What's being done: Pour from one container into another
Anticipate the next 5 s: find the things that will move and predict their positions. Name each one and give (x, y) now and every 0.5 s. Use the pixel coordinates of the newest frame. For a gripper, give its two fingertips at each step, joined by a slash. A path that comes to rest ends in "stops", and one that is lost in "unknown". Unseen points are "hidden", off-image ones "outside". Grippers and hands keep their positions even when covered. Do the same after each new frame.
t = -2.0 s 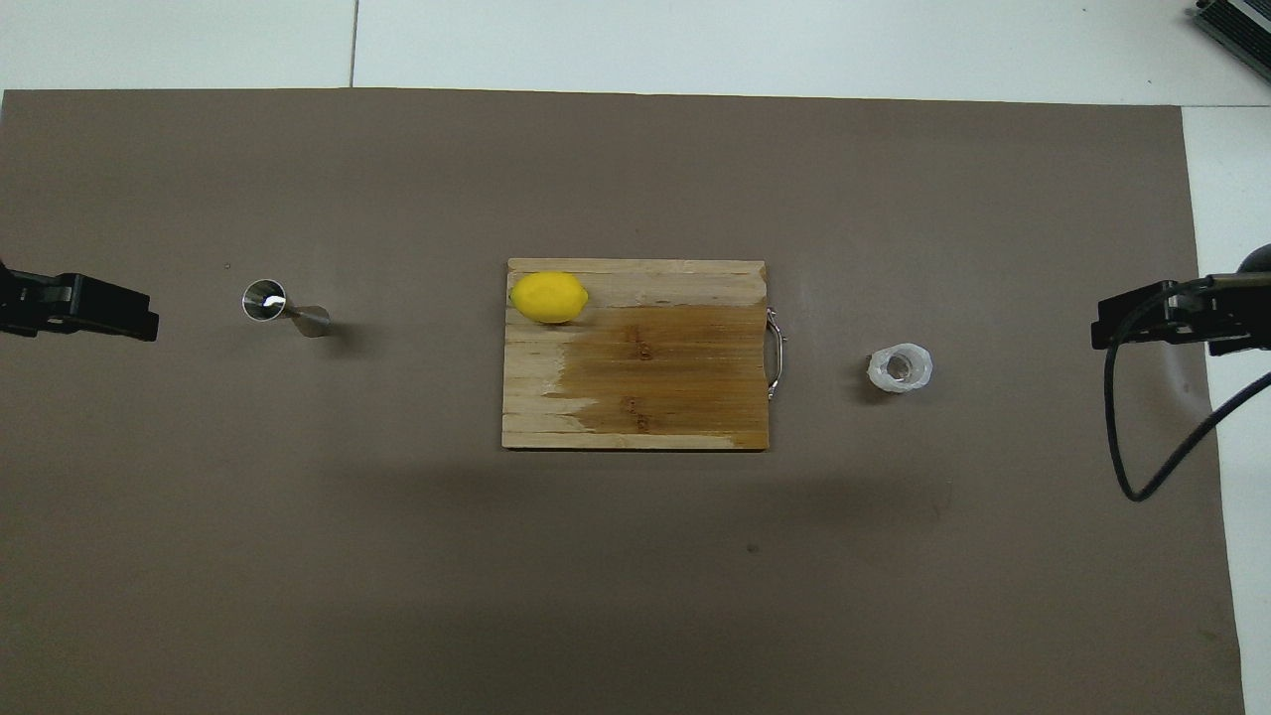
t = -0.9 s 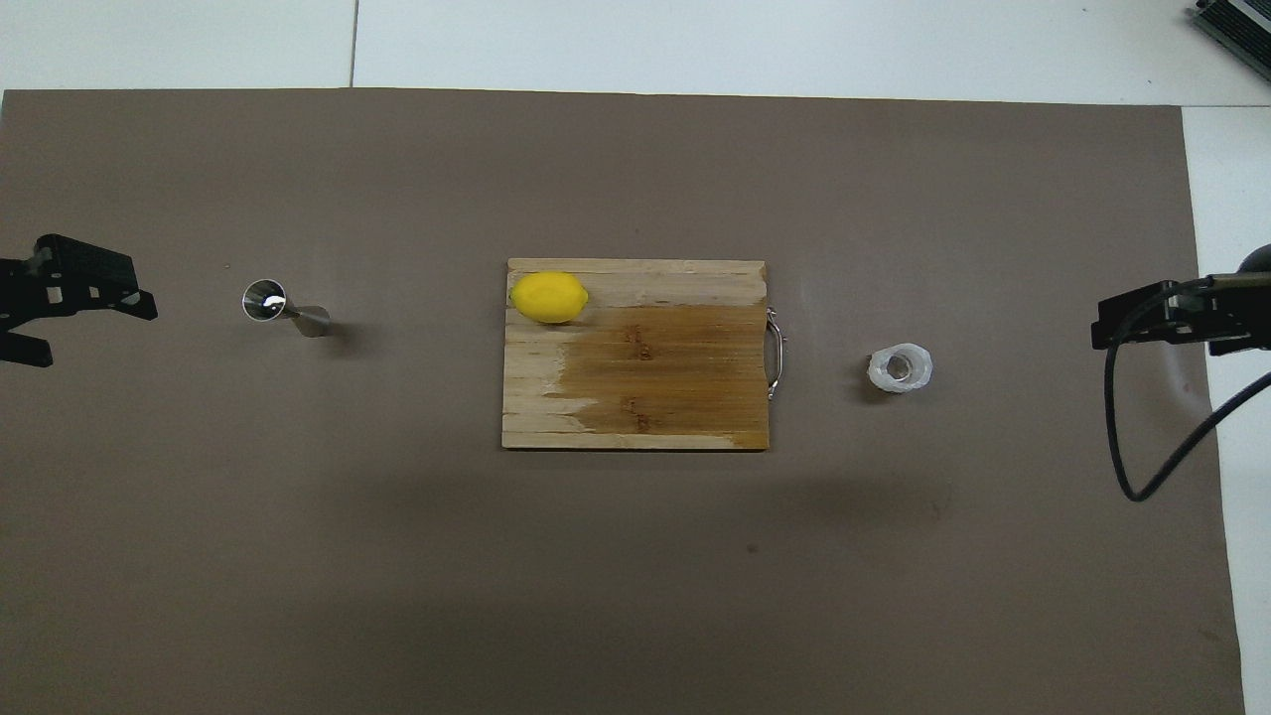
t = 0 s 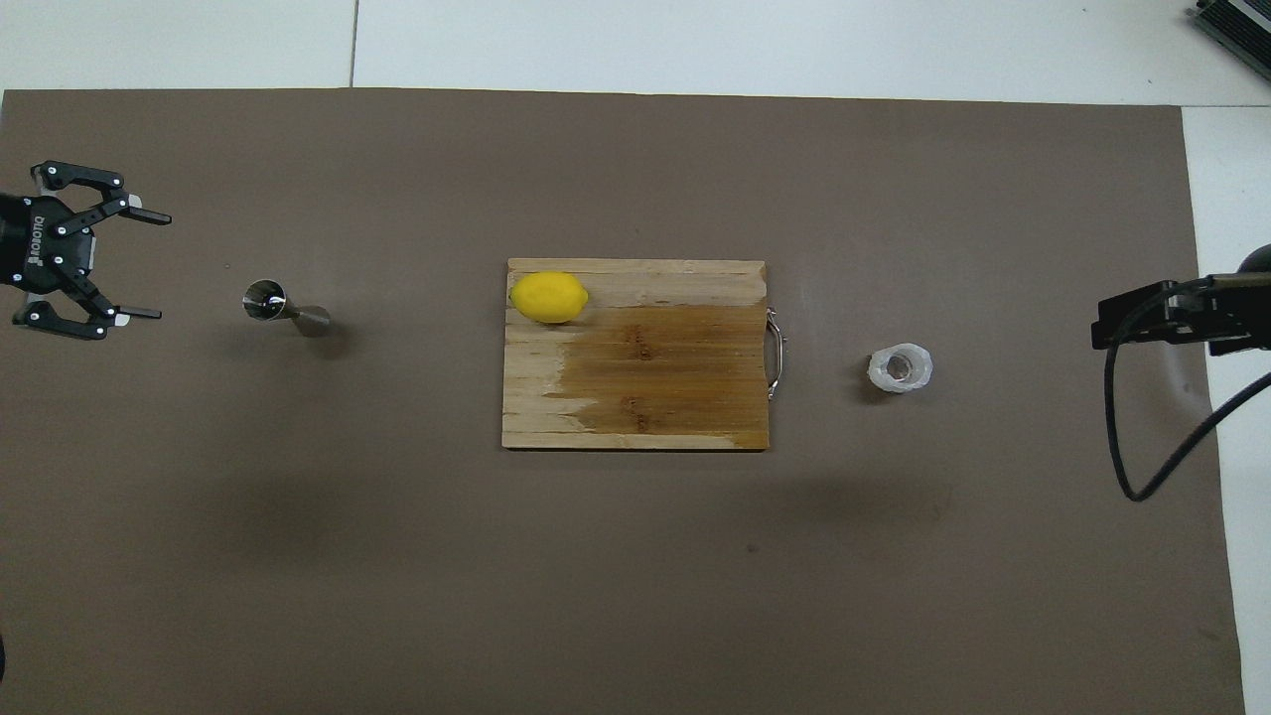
steel jigger: (284, 310) (284, 310) (284, 310) (284, 310) (284, 310) (286, 315) (288, 301) (394, 290) (516, 285) (636, 300) (656, 313)
robot's left gripper: (156, 223)/(147, 311) (164, 228)/(172, 302) (242, 268)/(253, 333) (263, 277)/(277, 342) (273, 283)/(290, 351) (289, 303)/(297, 330) (293, 293)/(299, 311) (374, 269)/(378, 289) (533, 275)/(537, 296) (644, 296)/(650, 315) (655, 312)/(661, 329)

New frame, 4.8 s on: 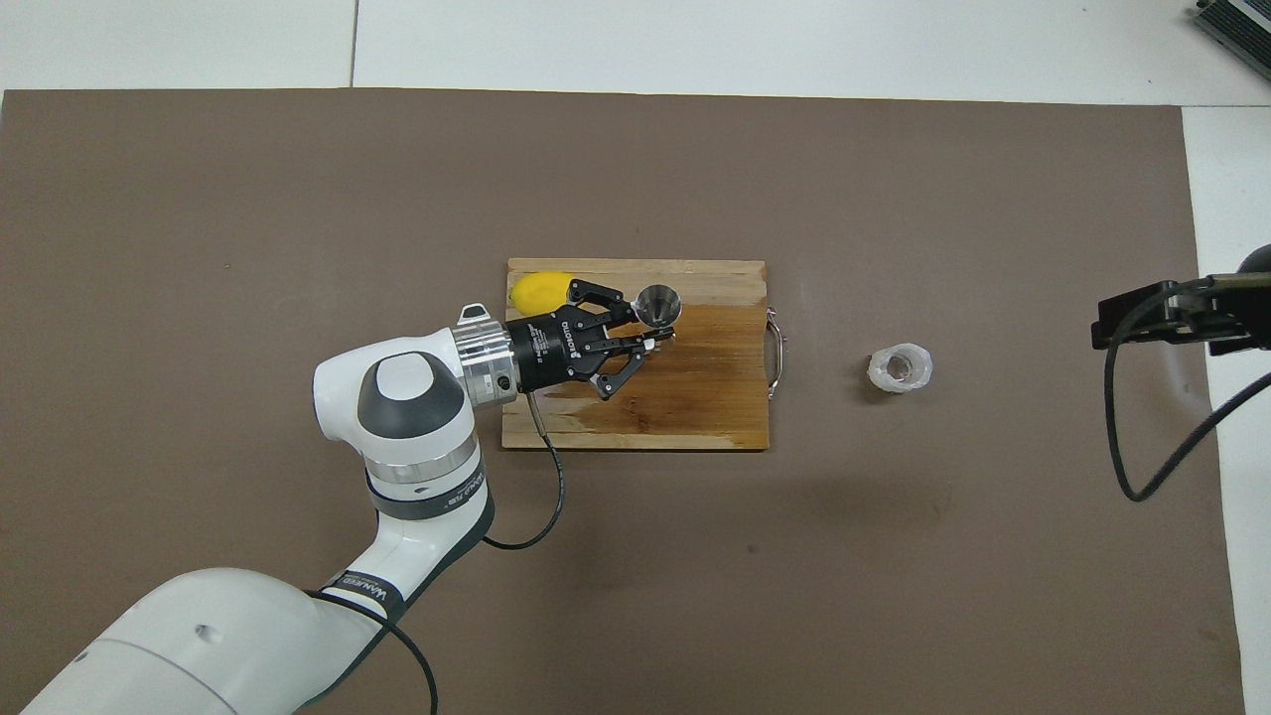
steel jigger: (657, 310) (654, 321) (648, 333) (643, 346) stops
robot's left gripper: (658, 308)/(664, 326) (652, 317)/(658, 335) (646, 331)/(652, 348) (625, 309)/(645, 373) (604, 310)/(607, 385) (564, 325)/(533, 392) (444, 334)/(382, 373) (294, 319)/(211, 329) (186, 272)/(81, 278) (167, 269)/(54, 273) (188, 297)/(77, 298)
robot's right gripper: (1212, 341)/(1101, 335) (1212, 341)/(1101, 335) (1212, 341)/(1101, 335) (1212, 341)/(1101, 335) (1212, 341)/(1101, 335) (1212, 341)/(1101, 335) (1212, 341)/(1101, 335) (1212, 341)/(1101, 335) (1212, 343)/(1101, 338) (1229, 368)/(1117, 368) (1181, 332)/(1117, 395)

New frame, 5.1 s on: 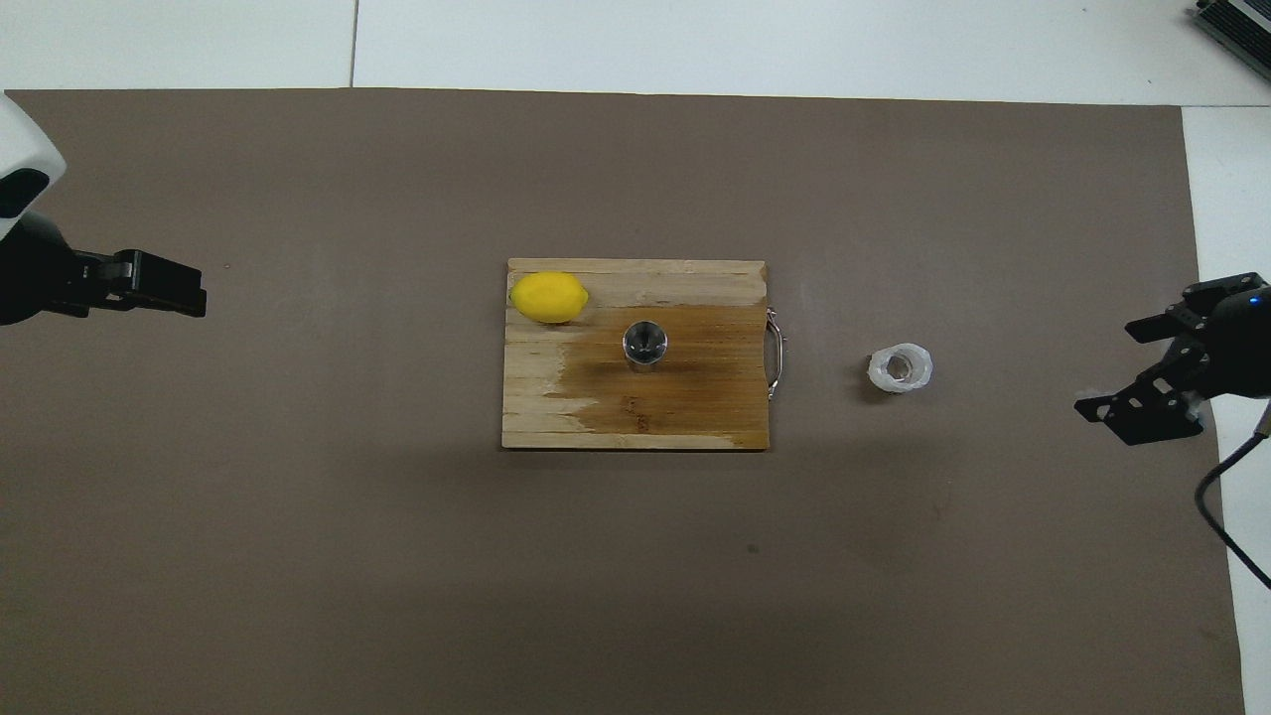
small clear plastic cup: (900, 369) (900, 369) (900, 369) (900, 369) (898, 360) (858, 325) (791, 309) (735, 318) hidden (706, 306) (699, 309)
robot's right gripper: (1137, 334)/(1089, 405) (1025, 333)/(1014, 411) (964, 313)/(960, 387) (905, 327)/(906, 396) (880, 340)/(881, 384) (842, 311)/(841, 348) (782, 295)/(779, 334) (730, 298)/(733, 340) (693, 298)/(701, 340) (686, 289)/(698, 329) (680, 288)/(692, 327)

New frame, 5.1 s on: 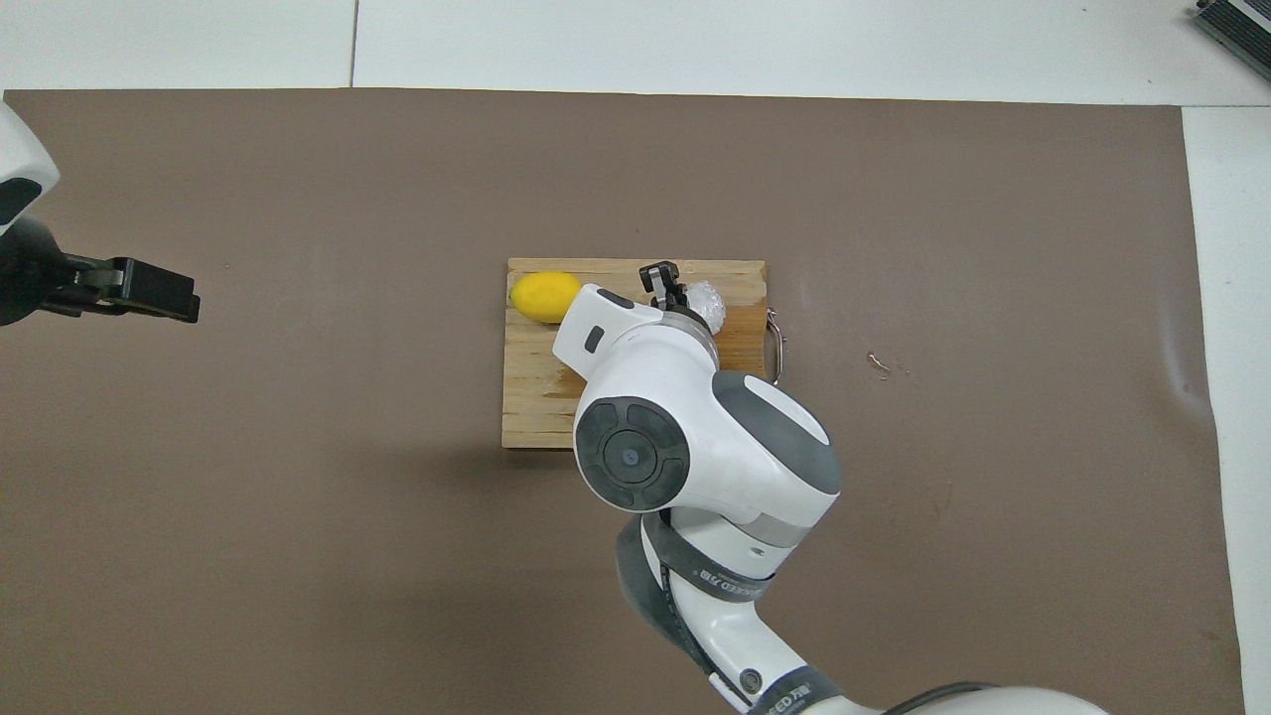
small clear plastic cup: (697, 310) (690, 315) (718, 305) (763, 287) (879, 309) (909, 350) (894, 360) stops
robot's left gripper: (181, 307)/(71, 303) (181, 307)/(71, 303) (181, 307)/(71, 303) (181, 307)/(71, 303) (181, 307)/(71, 303) (181, 307)/(71, 303) (188, 306)/(77, 301) (183, 306)/(69, 300) (176, 336)/(61, 329) stops
robot's right gripper: (678, 290)/(690, 329) (672, 294)/(680, 335) (676, 296)/(679, 338) (765, 265)/(763, 309) (864, 292)/(860, 332) (891, 332)/(886, 369) (877, 333)/(872, 377) (928, 308)/(915, 380) (958, 333)/(919, 393) (1026, 368)/(956, 398) (1173, 360)/(1069, 359)

